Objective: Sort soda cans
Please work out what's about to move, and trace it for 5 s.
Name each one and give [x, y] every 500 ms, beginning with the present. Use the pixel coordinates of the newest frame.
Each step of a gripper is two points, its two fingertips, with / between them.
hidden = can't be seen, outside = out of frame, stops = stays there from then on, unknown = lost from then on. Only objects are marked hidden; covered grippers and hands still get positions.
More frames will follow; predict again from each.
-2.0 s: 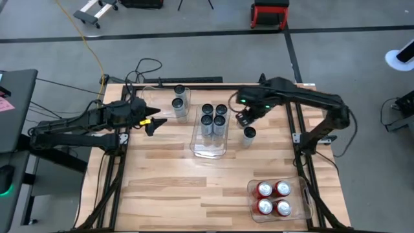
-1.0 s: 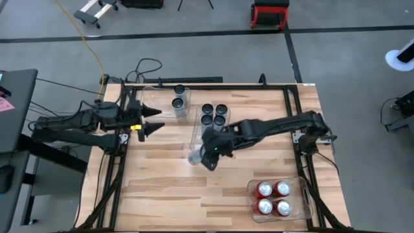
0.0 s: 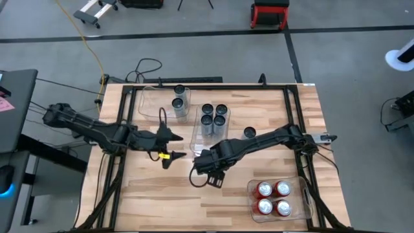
slim silver can with black top: hidden hidden hidden [217, 172] [217, 172] [209, 160] [188, 131] [167, 96] [164, 85] [167, 93] [168, 95]
robot's left gripper: [184, 139]/[186, 153] [191, 148]/[192, 163] [206, 156]/[204, 173] [220, 160]/[218, 179] [222, 160]/[221, 179] [220, 163]/[219, 175] [188, 119]/[192, 131] [161, 82]/[168, 91] [160, 73]/[168, 79] [165, 83]/[172, 89] [166, 85]/[175, 91]
robot's right gripper: [217, 172]/[221, 161] [214, 177]/[220, 159] [213, 170]/[221, 153] [219, 160]/[230, 145] [221, 165]/[232, 150] [222, 160]/[234, 146] [219, 154]/[231, 139] [218, 153]/[231, 140] [220, 150]/[233, 136] [222, 142]/[236, 130] [224, 139]/[239, 127]

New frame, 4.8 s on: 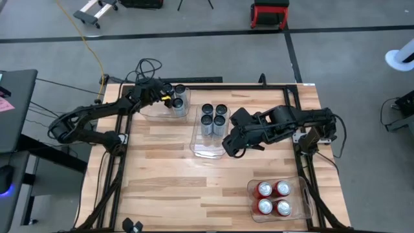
slim silver can with black top: hidden hidden [248, 137] [248, 137] [248, 137] [244, 146] [238, 160] [233, 174] hidden hidden hidden
robot's left gripper: [167, 85]/[174, 91] [165, 83]/[176, 91] [150, 75]/[162, 84] [148, 85]/[158, 94] [153, 89]/[161, 99] [156, 94]/[163, 105] [158, 96]/[163, 107] [158, 98]/[161, 109] [165, 108]/[167, 119] [166, 120]/[168, 132] [173, 131]/[175, 143]
robot's right gripper: [223, 140]/[238, 127] [224, 136]/[238, 123] [227, 125]/[240, 113] [247, 129]/[259, 117] [245, 136]/[257, 125] [241, 140]/[253, 130] [244, 141]/[251, 136] [236, 167]/[243, 161] [216, 186]/[221, 177] [209, 178]/[212, 168] [209, 173]/[211, 162]

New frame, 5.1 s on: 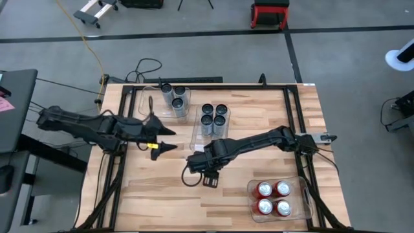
slim silver can with black top: hidden hidden hidden hidden [210, 168] [210, 168] [210, 168] [210, 168] [210, 166] [192, 153] [167, 121]
robot's left gripper: [176, 133]/[177, 146] [187, 147]/[188, 160] [193, 148]/[191, 163] [196, 141]/[196, 156] [205, 148]/[203, 167] [211, 153]/[207, 172] [213, 156]/[209, 174] [218, 158]/[214, 174] [216, 159]/[213, 170] [199, 142]/[198, 155] [169, 109]/[173, 120]
robot's right gripper: [210, 172]/[213, 161] [209, 175]/[212, 160] [209, 170]/[215, 152] [217, 148]/[229, 131] [223, 152]/[237, 137] [226, 157]/[240, 143] [226, 157]/[240, 143] [226, 157]/[240, 143] [226, 157]/[240, 143] [225, 155]/[240, 141] [224, 151]/[239, 138]

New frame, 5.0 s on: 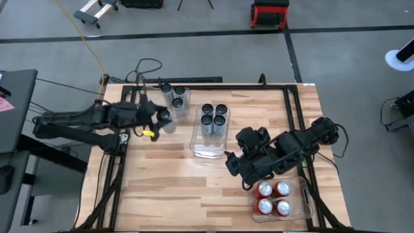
slim silver can with black top: [167, 121] [165, 111] [164, 101] [165, 106] stops
robot's left gripper: [169, 109]/[173, 120] [160, 89]/[167, 98] [161, 87]/[168, 93] [162, 92]/[170, 98] [162, 93]/[169, 99] [163, 92]/[170, 98] [167, 97]/[175, 103] [165, 94]/[173, 103] [151, 80]/[160, 89] [148, 81]/[152, 88] [161, 104]/[161, 104]
robot's right gripper: [224, 151]/[239, 138] [223, 152]/[238, 138] [224, 154]/[238, 140] [223, 146]/[238, 133] [222, 142]/[237, 128] [221, 139]/[237, 127] [222, 142]/[237, 129] [223, 145]/[238, 131] [226, 134]/[240, 116] [238, 127]/[245, 116] [260, 120]/[260, 120]

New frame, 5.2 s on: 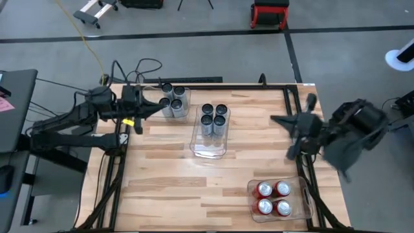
robot's left gripper: [165, 107]/[165, 107] [166, 110]/[166, 110] [166, 108]/[166, 108] [168, 122]/[168, 122] [167, 132]/[167, 132] [160, 132]/[160, 132] [163, 137]/[163, 137] [163, 139]/[163, 139] [162, 139]/[162, 139] [164, 142]/[164, 142] [164, 145]/[164, 145]
robot's right gripper: [269, 118]/[269, 117] [293, 99]/[293, 99] [294, 104]/[294, 104] [281, 128]/[281, 128] [266, 141]/[266, 141] [265, 137]/[265, 137] [265, 142]/[265, 142] [261, 136]/[261, 136] [260, 139]/[260, 139] [259, 142]/[259, 142] [259, 143]/[259, 143]

